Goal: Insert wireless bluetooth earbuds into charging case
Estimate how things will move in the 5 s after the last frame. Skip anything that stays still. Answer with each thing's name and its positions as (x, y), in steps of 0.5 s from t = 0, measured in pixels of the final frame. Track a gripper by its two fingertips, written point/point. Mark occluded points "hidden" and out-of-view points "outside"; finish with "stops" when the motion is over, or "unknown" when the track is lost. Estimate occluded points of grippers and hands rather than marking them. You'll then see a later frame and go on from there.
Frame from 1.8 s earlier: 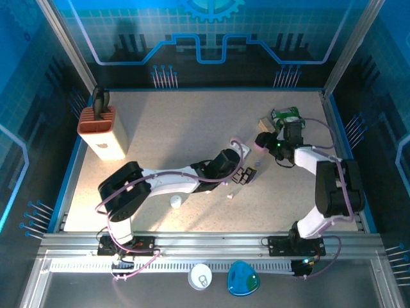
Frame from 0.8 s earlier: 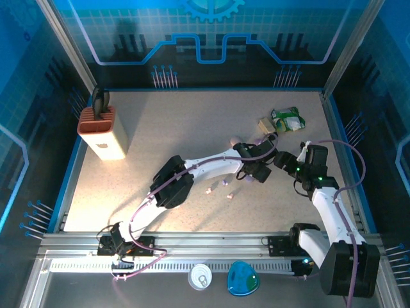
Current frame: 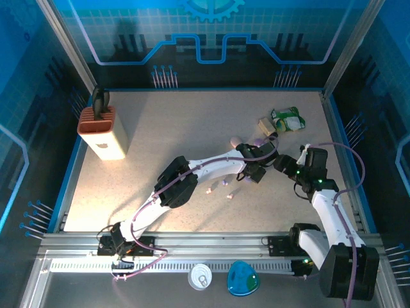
lavender earbud charging case: (248, 176) hidden hidden (214, 158) (216, 156) (218, 153) (219, 151) (219, 151) (220, 152) (218, 151) (217, 151)
robot's left gripper: (248, 169)/(257, 175) (249, 170)/(256, 176) (238, 165)/(245, 169) (213, 149)/(220, 147) (211, 151)/(215, 145) (210, 149)/(213, 144) (207, 149)/(217, 141) (203, 144)/(212, 159) (214, 147)/(217, 169) (219, 147)/(220, 165) (220, 149)/(220, 162)
robot's right gripper: (280, 159)/(294, 168) (281, 159)/(295, 168) (273, 155)/(287, 160) (237, 164)/(251, 158) (215, 158)/(228, 150) (214, 150)/(218, 147) (221, 147)/(225, 146) (235, 149)/(237, 150) (229, 150)/(229, 152) (221, 146)/(220, 149) (220, 145)/(219, 148)

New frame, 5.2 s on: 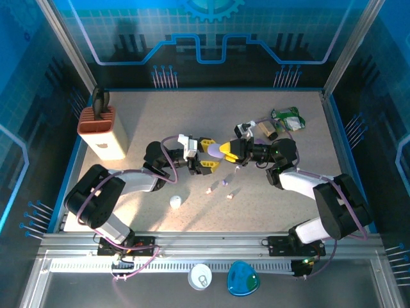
lavender earbud charging case: (217, 151) (217, 151) (217, 151) (217, 151) (217, 152) (213, 155) (207, 164) (206, 166) (206, 166) (204, 163) (198, 155)
robot's left gripper: (219, 146)/(220, 162) (220, 147)/(220, 159) (220, 148)/(220, 159) (220, 147)/(220, 160) (220, 149)/(220, 158) (214, 152)/(215, 161) (209, 160)/(209, 169) (208, 164)/(208, 173) (208, 166)/(208, 175) (206, 162)/(206, 171) (199, 154)/(201, 161)
robot's right gripper: (220, 146)/(219, 148) (221, 147)/(219, 150) (221, 147)/(219, 150) (220, 147)/(219, 150) (221, 145)/(219, 151) (228, 140)/(233, 141) (212, 169)/(220, 151) (211, 163)/(217, 148) (211, 157)/(218, 143) (215, 158)/(224, 142) (239, 150)/(249, 149)

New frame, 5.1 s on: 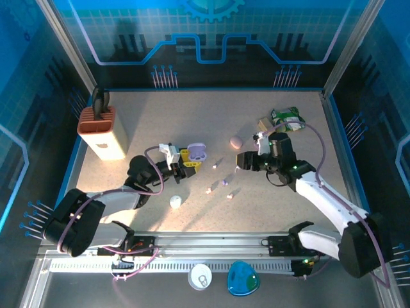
lavender earbud charging case: (197, 153) (185, 143) (176, 137) (174, 136) (174, 136) (174, 136) (182, 143) (192, 152) (202, 160) stops
lavender earbud: (225, 183) (225, 183) hidden hidden hidden hidden hidden hidden (204, 162) stops
robot's left gripper: (198, 153)/(201, 160) (184, 144)/(189, 149) (175, 138)/(180, 143) (174, 138)/(179, 142) (174, 138)/(179, 142) (174, 138)/(179, 142) (188, 146)/(192, 152) (201, 156)/(203, 163) (204, 162)/(204, 170) stops
robot's right gripper: (239, 156)/(249, 155) (227, 173)/(239, 169) (221, 178)/(232, 173) (221, 179)/(228, 175) (224, 180)/(229, 176) (225, 179)/(228, 177) (225, 166)/(230, 165) (211, 159)/(214, 157) (208, 160)/(211, 158) (206, 161)/(209, 159) (208, 158)/(217, 154)

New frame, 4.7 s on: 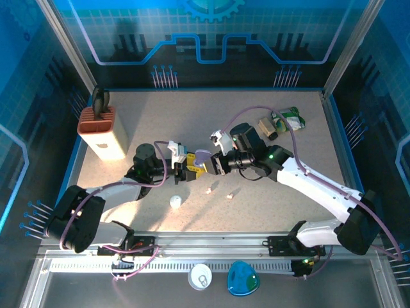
lavender earbud charging case: (202, 159) (202, 157) (201, 157) (202, 157) (201, 155) (199, 154) (194, 149) (189, 145) stops
lavender earbud: (203, 164) (205, 161) (205, 160) (206, 160) (204, 159) (203, 157) (198, 152) (193, 149) stops
lavender earbud: hidden hidden (258, 164) (258, 164) hidden hidden (247, 170) (247, 170) (248, 169) hidden hidden
robot's left gripper: (204, 161)/(204, 169) (202, 158)/(203, 166) (202, 157)/(203, 165) (202, 157)/(203, 165) (202, 157)/(204, 165) (202, 157)/(204, 165) (193, 149)/(195, 155) (190, 146)/(193, 153) stops
robot's right gripper: (205, 162)/(210, 159) (220, 152)/(230, 148) (257, 151)/(268, 156) (258, 156)/(265, 161) (253, 156)/(261, 160) (245, 164)/(252, 168) (241, 161)/(252, 160) (245, 166)/(252, 162) stops

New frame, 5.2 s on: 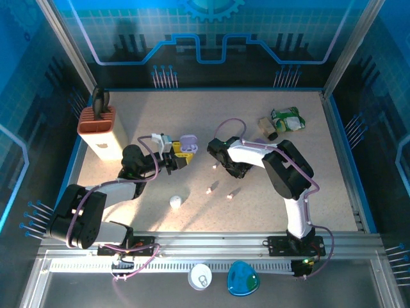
lavender earbud charging case: (188, 144) (195, 146) (202, 148) (208, 150) (215, 156) stops
lavender earbud: (193, 148) (199, 150) (206, 151) (213, 153) hidden hidden hidden hidden hidden hidden hidden
lavender earbud: hidden hidden hidden (222, 158) hidden hidden hidden hidden (213, 160) hidden hidden
robot's left gripper: (190, 146)/(192, 152) (190, 145)/(192, 152) (194, 143)/(197, 149) (209, 150)/(212, 157) (216, 155)/(219, 162) stops
robot's right gripper: (247, 168)/(250, 164) (246, 167)/(249, 165) (240, 159)/(244, 158) (225, 155)/(228, 154) (213, 155)/(216, 154) (213, 155)/(216, 154) (213, 155)/(216, 154) (214, 155)/(222, 153) (221, 148)/(229, 145) (216, 146)/(222, 144) (223, 149)/(232, 149)

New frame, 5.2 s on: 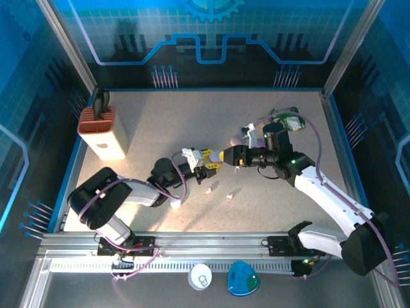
lavender earbud charging case: (217, 157) (227, 159) (238, 161) (249, 163) (251, 166) (253, 170) stops
robot's left gripper: (217, 154)/(221, 162) (218, 152)/(222, 160) (217, 150)/(224, 167) (210, 157)/(219, 180) (205, 163)/(215, 183) (182, 159)/(203, 167) (160, 187)/(183, 183) (166, 202)/(183, 199) (169, 203)/(182, 202) (177, 194)/(188, 194) (206, 168)/(213, 176)
robot's right gripper: (221, 153)/(229, 154) (218, 154)/(221, 156) (225, 152)/(228, 154) (250, 162)/(253, 164) (255, 167)/(263, 174) (256, 154)/(271, 157) (244, 159)/(260, 159) (244, 158)/(260, 157) (244, 157)/(260, 157) (243, 155)/(258, 155) (240, 156)/(254, 155)

